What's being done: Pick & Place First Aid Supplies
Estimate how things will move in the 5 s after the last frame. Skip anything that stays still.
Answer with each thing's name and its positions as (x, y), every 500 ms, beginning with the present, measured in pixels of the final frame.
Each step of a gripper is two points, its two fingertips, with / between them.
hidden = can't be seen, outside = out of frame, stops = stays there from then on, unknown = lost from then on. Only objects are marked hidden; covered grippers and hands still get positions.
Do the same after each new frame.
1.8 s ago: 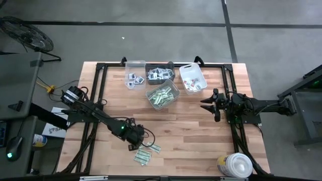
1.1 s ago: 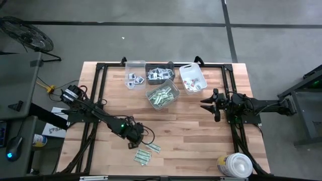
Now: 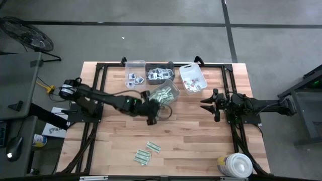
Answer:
green bandage packet: (156, 113) (160, 98) stops
robot's left gripper: (157, 105)/(157, 105) (157, 88)/(157, 88) (157, 89)/(157, 89) (156, 89)/(156, 91) (154, 95)/(154, 97) (151, 118)/(150, 120) (147, 139)/(145, 139) (148, 145)/(143, 143) (148, 145)/(144, 142) (151, 146)/(147, 143) (148, 145)/(144, 142)

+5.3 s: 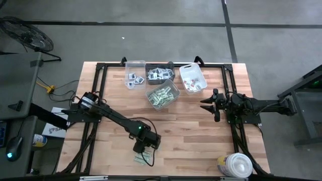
robot's left gripper: (146, 143)/(144, 142) (145, 142)/(145, 142) (150, 141)/(150, 141) (152, 139)/(152, 139) (160, 128)/(160, 128) (163, 104)/(163, 104) (160, 90)/(160, 90) (161, 93)/(161, 93) (163, 94)/(163, 95) (162, 95)/(159, 97) (144, 106)/(142, 108)

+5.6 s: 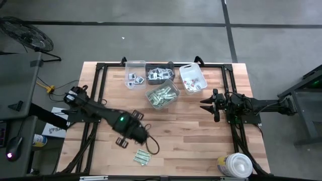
robot's left gripper: (135, 126)/(133, 129) (136, 136)/(135, 140) (134, 148)/(135, 151) (135, 145)/(139, 150) (137, 144)/(141, 149) (136, 147)/(140, 151) (133, 146)/(136, 151) (134, 147)/(134, 147) (136, 138)/(136, 138) (144, 138)/(144, 138) (153, 133)/(153, 133)

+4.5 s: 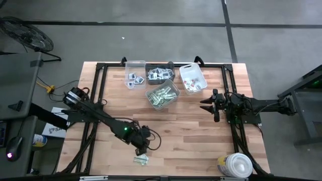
robot's left gripper: (144, 138)/(144, 138) (153, 133)/(153, 133) (161, 116)/(161, 116) (162, 96)/(162, 96) (162, 89)/(162, 89) (159, 89)/(159, 89) (158, 90)/(158, 93) (152, 94)/(153, 98) (151, 110)/(152, 115) (145, 133)/(145, 138) (135, 147)/(133, 151)

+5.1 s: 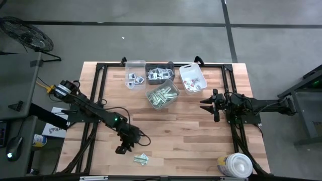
green bandage packet: (141, 160) (141, 160) (141, 160) (141, 160) (141, 160) (141, 161) (143, 160) (143, 160) (144, 159) (153, 151) (165, 132)
robot's left gripper: (134, 148)/(132, 152) (135, 149)/(133, 153) (137, 152)/(135, 156) (136, 154)/(134, 158) (135, 155)/(133, 159) (137, 158)/(135, 162) (137, 157)/(137, 159) (137, 159)/(137, 159) (139, 158)/(139, 158) (147, 151)/(147, 151) (162, 134)/(162, 134)

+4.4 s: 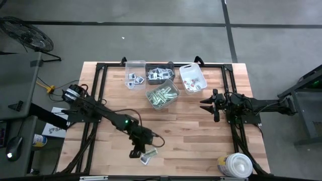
green bandage packet: (150, 153) (165, 135) (165, 111) (161, 97) (159, 95) (157, 96) stops
robot's left gripper: (145, 153)/(145, 153) (160, 137)/(160, 137) (162, 113)/(162, 113) (156, 97)/(156, 97) (153, 94)/(153, 94) (152, 94)/(153, 97) (147, 113)/(146, 117) (145, 137)/(143, 141) (144, 152)/(141, 156) (146, 159)/(143, 163) (146, 161)/(144, 164)

